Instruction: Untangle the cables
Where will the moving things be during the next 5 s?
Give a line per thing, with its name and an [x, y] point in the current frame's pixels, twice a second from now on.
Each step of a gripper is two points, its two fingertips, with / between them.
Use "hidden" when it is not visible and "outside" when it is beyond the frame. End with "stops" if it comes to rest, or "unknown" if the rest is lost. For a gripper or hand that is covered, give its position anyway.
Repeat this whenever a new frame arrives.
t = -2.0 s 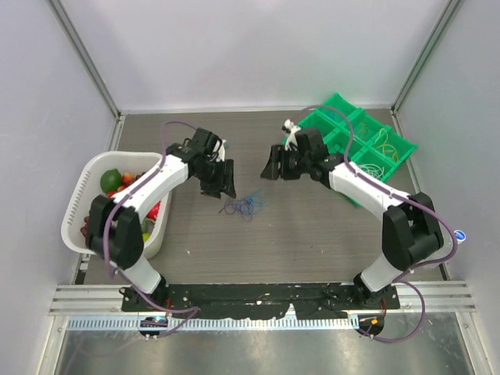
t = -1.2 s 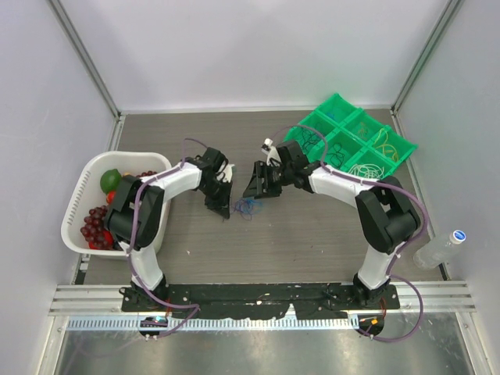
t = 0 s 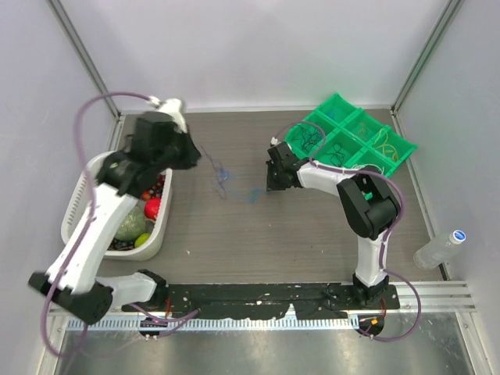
purple cable: [217, 172] [167, 116] [147, 109] [100, 120] [70, 133] [73, 140] [211, 126] [231, 156] [255, 168] [254, 160] [248, 168]
blue cable: [242, 188] [249, 177] [251, 184] [238, 192] [254, 199] [301, 225] [302, 233] stops
robot's left gripper: [199, 155]/[199, 155] [105, 68]/[106, 68] [87, 50]/[88, 50] outside outside [8, 62]/[9, 62] [202, 95]/[202, 95] [244, 114]/[244, 114] [253, 123]/[253, 123] [247, 122]/[247, 122] [244, 121]/[244, 121]
robot's right gripper: [270, 188]/[270, 188] [294, 200]/[295, 200] [313, 210]/[313, 210] [319, 216]/[319, 216] [325, 216]/[325, 216] [323, 215]/[323, 215] [289, 187]/[310, 186] [268, 143]/[284, 136] [257, 135]/[267, 125] [241, 140]/[253, 127] [235, 132]/[237, 131]

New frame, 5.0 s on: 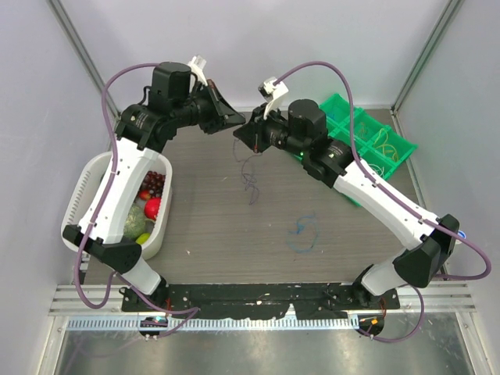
purple cable: [248, 168] [267, 148] [308, 121] [313, 122] [311, 138] stops
blue cable: [302, 233] [302, 233] [302, 233] [302, 233] [302, 233] [302, 233] [302, 233] [302, 233] [302, 232] [306, 202] [323, 137]
robot's left gripper: [244, 120]/[244, 120] [196, 129]/[216, 118] [195, 138]/[216, 130] [195, 137]/[216, 131] [198, 138]/[219, 132] [203, 143]/[223, 137] [213, 150]/[231, 143] [220, 156]/[237, 149] [223, 159]/[240, 152] [220, 158]/[237, 151] [216, 158]/[234, 153]
robot's right gripper: [235, 132]/[236, 131] [265, 113]/[265, 113] [309, 91]/[309, 91] [318, 84]/[318, 84] [312, 127]/[312, 127] [310, 131]/[315, 132] [316, 112]/[333, 116] [296, 209]/[313, 210] [295, 223]/[309, 226] [295, 205]/[295, 205] [322, 109]/[322, 109]

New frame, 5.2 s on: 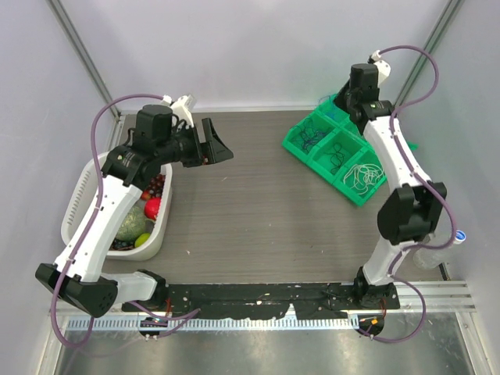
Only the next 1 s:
robot's right gripper: [339, 98]/[339, 99] [342, 104]/[342, 104] [334, 110]/[349, 116]

